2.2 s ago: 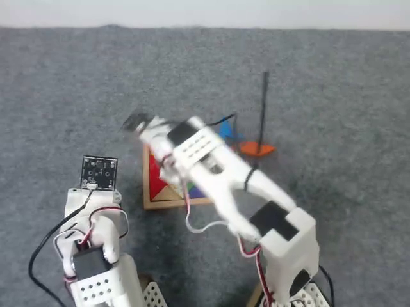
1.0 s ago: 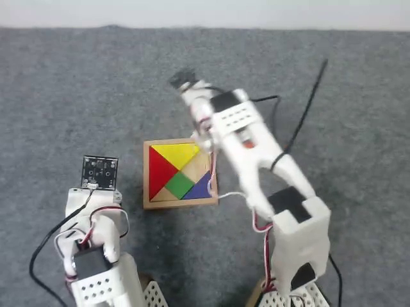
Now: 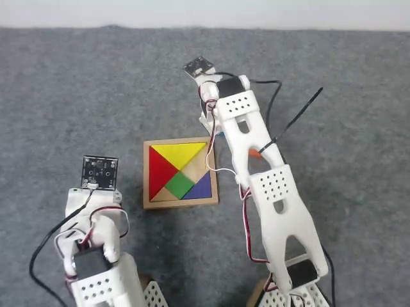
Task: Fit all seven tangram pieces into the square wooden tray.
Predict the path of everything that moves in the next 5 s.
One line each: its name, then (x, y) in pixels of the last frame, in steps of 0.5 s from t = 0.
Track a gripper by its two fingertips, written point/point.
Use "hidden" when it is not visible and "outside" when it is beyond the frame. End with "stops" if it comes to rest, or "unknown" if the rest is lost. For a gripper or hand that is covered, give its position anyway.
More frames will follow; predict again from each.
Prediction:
small blue triangle piece: (229, 131) (227, 132) (228, 131) hidden (221, 137) (199, 168) (188, 175) (187, 175) (193, 172) stops
right gripper: (220, 135)/(235, 125) (220, 137)/(233, 129) (222, 136)/(234, 129) (223, 130)/(235, 124) (213, 140)/(225, 133) (190, 171)/(202, 165) (179, 178)/(192, 173) (178, 177)/(192, 173) (183, 173)/(199, 169) (199, 165)/(210, 161) (192, 171)/(204, 166)

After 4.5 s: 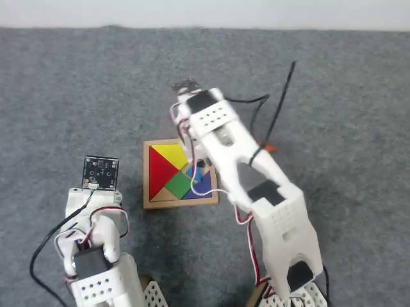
orange parallelogram piece: (256, 148) (256, 148) hidden (256, 148) (256, 148) (256, 148) (256, 148) (244, 152) (226, 157) (208, 161) (204, 167)
right gripper: (200, 164)/(211, 161) (192, 172)/(203, 167) (210, 154)/(220, 149) (194, 165)/(200, 160) (190, 166)/(197, 161) (233, 158)/(245, 149) (251, 156)/(261, 142) (239, 158)/(249, 146) (220, 160)/(233, 152) (201, 162)/(216, 159) (199, 170)/(210, 163)

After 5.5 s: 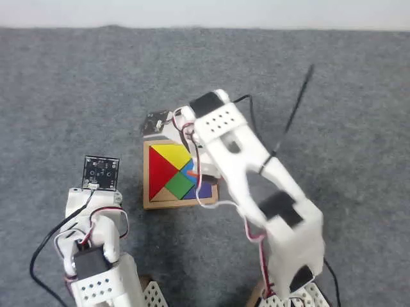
orange parallelogram piece: (206, 173) hidden (198, 114) (234, 125) (237, 155) (242, 175) (232, 168) (222, 161) (217, 151) (236, 129) (256, 119)
right gripper: (205, 180)/(209, 166) (209, 173)/(222, 157) (186, 118)/(209, 105) (224, 129)/(245, 120) (233, 164)/(248, 152) (236, 180)/(250, 169) (226, 174)/(240, 163) (216, 167)/(230, 156) (210, 157)/(225, 146) (224, 132)/(245, 122) (239, 118)/(265, 109)

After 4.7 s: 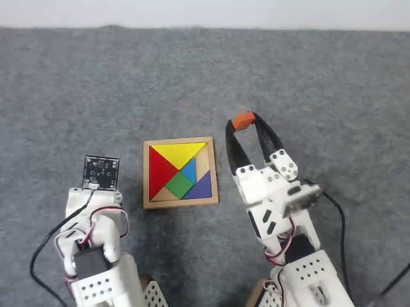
orange parallelogram piece: (243, 120) (264, 122) (286, 130) (329, 188) (340, 204) (338, 208) (341, 228) (291, 237) hidden hidden hidden
right gripper: (230, 122)/(252, 113) (247, 121)/(274, 112) (266, 127)/(297, 117) (309, 184)/(347, 176) (320, 199)/(360, 192) (323, 199)/(367, 184) (336, 213)/(386, 184) (335, 208)/(388, 175) (332, 199)/(385, 169) (322, 174)/(370, 151) (304, 132)/(344, 120)

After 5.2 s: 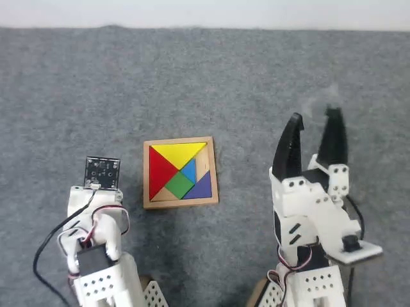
right gripper: (297, 116)/(333, 108) (292, 107)/(299, 109) (302, 123)/(306, 124) (303, 144)/(307, 145) (304, 165)/(309, 165) (306, 187)/(310, 185) (320, 195)/(325, 195) (320, 195)/(325, 195) (303, 179)/(307, 179) (289, 165)/(293, 165) (288, 161)/(292, 161)

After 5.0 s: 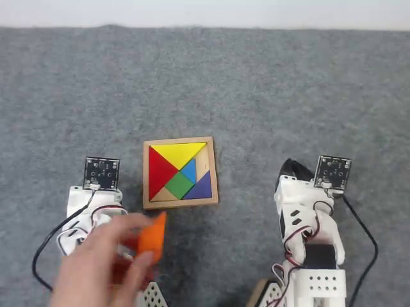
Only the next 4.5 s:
orange parallelogram piece: (152, 240) (202, 210) (252, 180) (272, 168) (272, 168) (272, 168) (270, 168) (273, 170) (275, 174) (267, 181)
left gripper: (98, 191)/(102, 191) (101, 201)/(106, 201) (104, 211)/(109, 212) (106, 216)/(110, 216) stops
right gripper: (288, 161)/(292, 161) (285, 164)/(289, 163) (282, 167)/(287, 166) (275, 167)/(285, 170) (266, 165)/(284, 176) (262, 161)/(282, 177) (263, 163)/(280, 176) (266, 166)/(281, 175) (267, 174)/(283, 175) (257, 186)/(274, 179)

